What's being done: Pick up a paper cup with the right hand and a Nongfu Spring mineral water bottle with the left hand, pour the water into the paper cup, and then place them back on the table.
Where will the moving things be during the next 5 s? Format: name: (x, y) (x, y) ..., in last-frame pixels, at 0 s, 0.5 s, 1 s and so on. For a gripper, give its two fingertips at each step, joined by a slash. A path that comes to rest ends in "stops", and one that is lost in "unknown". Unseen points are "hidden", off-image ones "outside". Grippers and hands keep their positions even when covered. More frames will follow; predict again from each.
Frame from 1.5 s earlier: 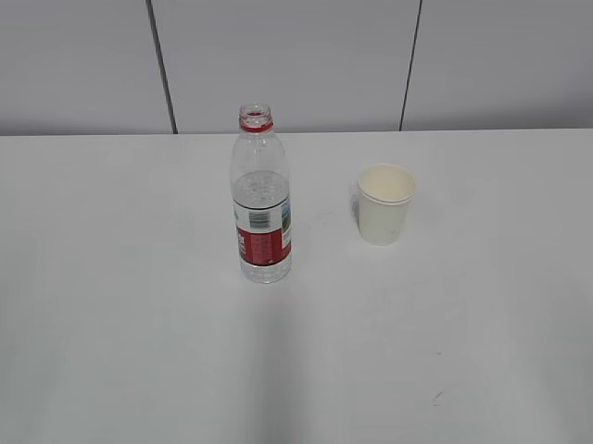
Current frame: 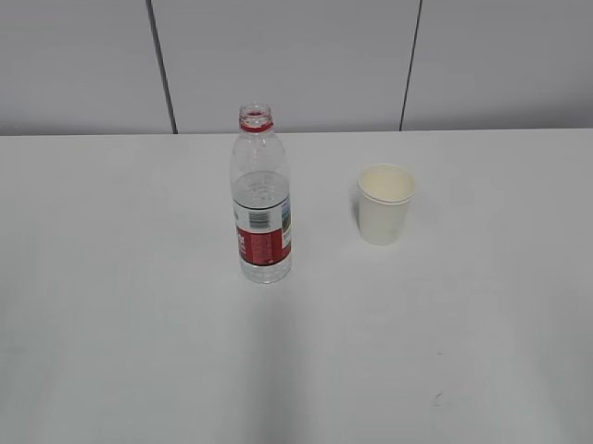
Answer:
robot's left gripper: outside outside outside outside outside outside outside/(26, 139) (57, 176)/(99, 184) (129, 224)/(168, 238) (180, 232)/(215, 253) (217, 235)/(250, 256)
robot's right gripper: outside outside outside outside outside outside (562, 124)/outside (489, 174)/(541, 155) (439, 218)/(481, 196) (413, 230)/(451, 208) (397, 233)/(431, 209)

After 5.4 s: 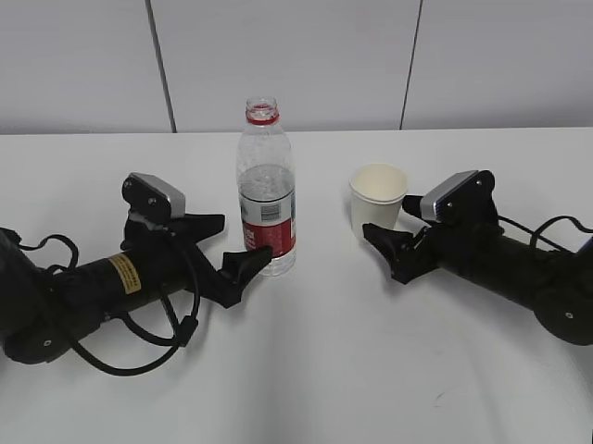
clear water bottle with red label: (267, 191) (267, 191) (267, 190) (267, 189) (266, 189) (264, 189) (258, 181) (251, 167) (245, 158) (239, 153) (232, 143)
white paper cup: (377, 203) (372, 202) (371, 200) (371, 200) (371, 200) (374, 200) (373, 193) (363, 195) (354, 199) (348, 199) (346, 201)
robot's left gripper: (229, 229)/(261, 251) (232, 243)/(262, 265) (240, 232)/(271, 254) (270, 216)/(300, 239) (271, 217)/(298, 235) (273, 221)/(294, 237) (253, 217)/(274, 235) (237, 194)/(256, 215) (221, 183)/(238, 207) (213, 163)/(227, 190) (200, 137)/(210, 167)
robot's right gripper: (372, 229)/(405, 205) (358, 224)/(391, 203) (356, 216)/(389, 195) (356, 215)/(388, 195) (358, 214)/(386, 196) (360, 214)/(386, 197) (367, 191)/(395, 172) (354, 213)/(378, 189) (340, 217)/(360, 191) stops

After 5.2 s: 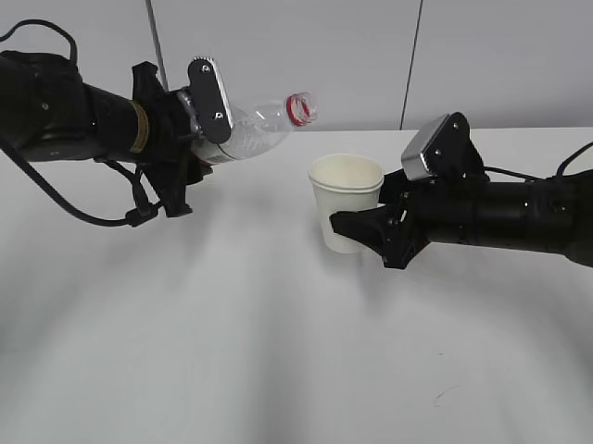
clear water bottle with red label: (228, 138) (223, 142) (221, 142) (219, 143) (217, 146) (215, 148) (214, 149) stops
white paper cup: (347, 203) (340, 202) (332, 211) (320, 221) (318, 221) (316, 230) (314, 236) (312, 241) (310, 246) stops
robot's left gripper: (198, 133)/(206, 164) (195, 131)/(199, 163) (196, 127)/(199, 159) (190, 126)/(190, 158) (189, 124)/(186, 155) (189, 122)/(186, 154) (184, 120)/(180, 151) (185, 118)/(179, 149) stops
robot's right gripper: (338, 218)/(357, 192) (332, 217)/(350, 191) (325, 222)/(343, 194) (314, 237)/(331, 210) (313, 236)/(329, 209) (312, 247)/(326, 217) (313, 265)/(327, 235) (308, 264)/(321, 234) stops

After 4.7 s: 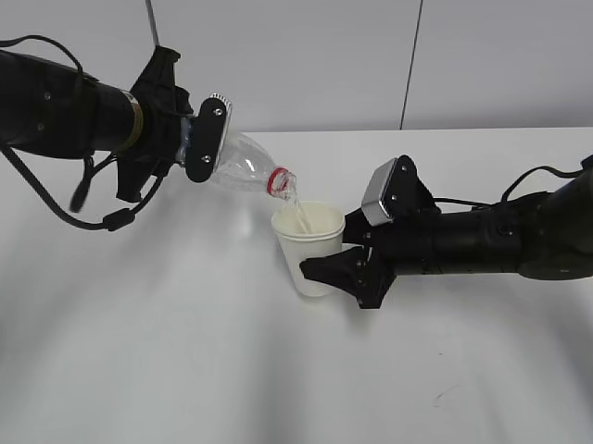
clear water bottle with red label: (213, 154) (213, 154) (212, 154) (211, 154) (227, 152) (245, 137) (249, 107) (219, 92) (219, 114) (228, 155) (232, 172)
white paper cup: (310, 248) (310, 250) (310, 253) (309, 255) (309, 244) (318, 209) (339, 154) (377, 117) (388, 120) (377, 171) (372, 193)
robot's left gripper: (186, 115)/(178, 146) (186, 115)/(178, 145) (186, 114)/(178, 144) (185, 113)/(176, 143) (189, 113)/(181, 144) (212, 125)/(212, 157) (219, 124)/(236, 149) (216, 125)/(239, 140) (228, 157)/(250, 168) (237, 191)/(257, 201) (242, 206)/(262, 216)
robot's right gripper: (307, 264)/(321, 235) (307, 265)/(321, 236) (308, 271)/(320, 240) (308, 273)/(319, 242) (307, 269)/(319, 238) (310, 236)/(325, 206) (331, 171)/(354, 146) (360, 133)/(390, 116) (371, 135)/(402, 120) (362, 185)/(390, 171) (359, 204)/(386, 189)

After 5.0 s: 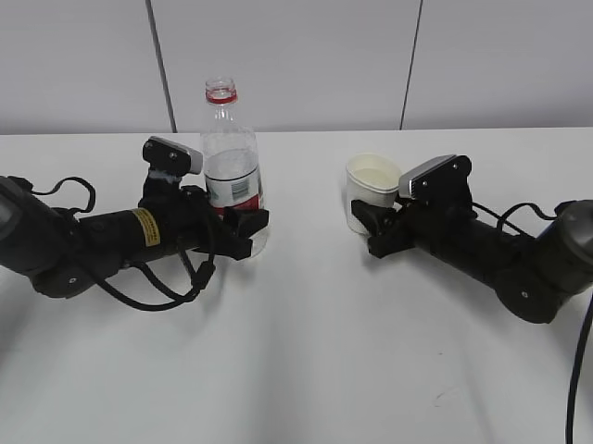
robot's left gripper: (242, 206)/(262, 216) (243, 210)/(267, 225) (217, 233)/(246, 252) (141, 208)/(174, 221) (60, 194)/(100, 200) outside/(39, 168) outside/(8, 162) outside outside outside outside
robot's right gripper: (359, 204)/(386, 189) (356, 209)/(392, 188) (374, 239)/(412, 221) (421, 219)/(464, 209) (485, 187)/(530, 183) (497, 161)/(544, 156) (545, 160)/outside (561, 135)/outside outside outside outside

